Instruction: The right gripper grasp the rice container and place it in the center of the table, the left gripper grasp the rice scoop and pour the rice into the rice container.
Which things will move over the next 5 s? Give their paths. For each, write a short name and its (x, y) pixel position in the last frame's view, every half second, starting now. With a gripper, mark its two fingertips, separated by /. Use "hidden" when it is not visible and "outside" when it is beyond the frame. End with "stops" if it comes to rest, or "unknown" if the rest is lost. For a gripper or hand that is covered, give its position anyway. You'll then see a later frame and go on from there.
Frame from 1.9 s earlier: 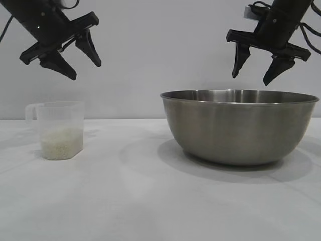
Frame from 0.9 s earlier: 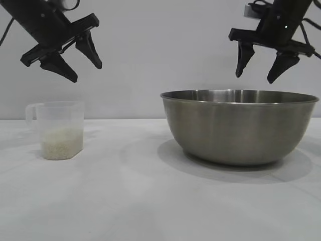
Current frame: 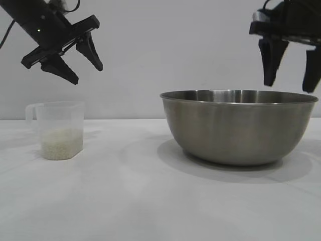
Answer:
stainless steel bowl: (239, 127) (239, 127) (213, 126) (177, 130) stops
right gripper: (268, 86)/(307, 92) (277, 119)/(308, 120) (267, 120)/(279, 122) (237, 120)/(250, 122) (203, 101)/(244, 106) (242, 55)/(279, 60) (287, 22)/(320, 24) outside outside outside outside

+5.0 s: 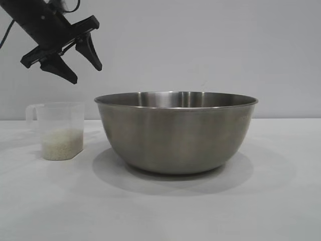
left gripper: (76, 83)/(101, 70) (71, 66)/(95, 56) outside outside outside outside outside outside outside outside (1, 109)/(18, 112)

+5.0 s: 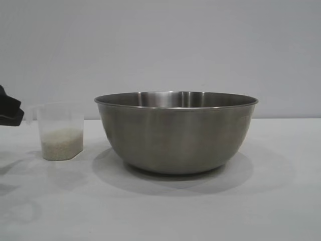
clear plastic measuring cup: (59, 130) (59, 130) (65, 130) (66, 128) (86, 82) (121, 52) (137, 44) (141, 44) (141, 50) (141, 55) (143, 58)
left gripper: (1, 109)/(18, 112) (20, 113)/(35, 116) (37, 113)/(43, 115) (45, 107)/(49, 108) (72, 58)/(76, 57) (113, 26)/(116, 22) (147, 16)/(148, 11) (160, 18)/(160, 12) (162, 28)/(164, 21) (165, 37)/(167, 31) (169, 42)/(172, 35)

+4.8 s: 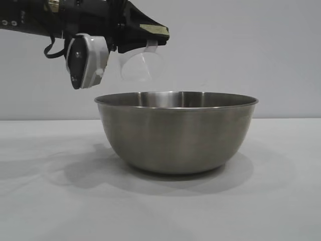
clear plastic measuring cup: (140, 59) (147, 56) (150, 55) (150, 55) (140, 40) (98, 30) (57, 52) (59, 81) (61, 110) (62, 126) (62, 126)
left gripper: (166, 43)/(169, 36) (173, 41)/(176, 34) (175, 37)/(177, 30) (171, 31)/(173, 25) (146, 13)/(148, 9) (86, 9)/(90, 8) (33, 34)/(38, 34) (34, 64)/(39, 65) (36, 95)/(40, 95) (28, 110)/(38, 111) (10, 101)/(28, 103)

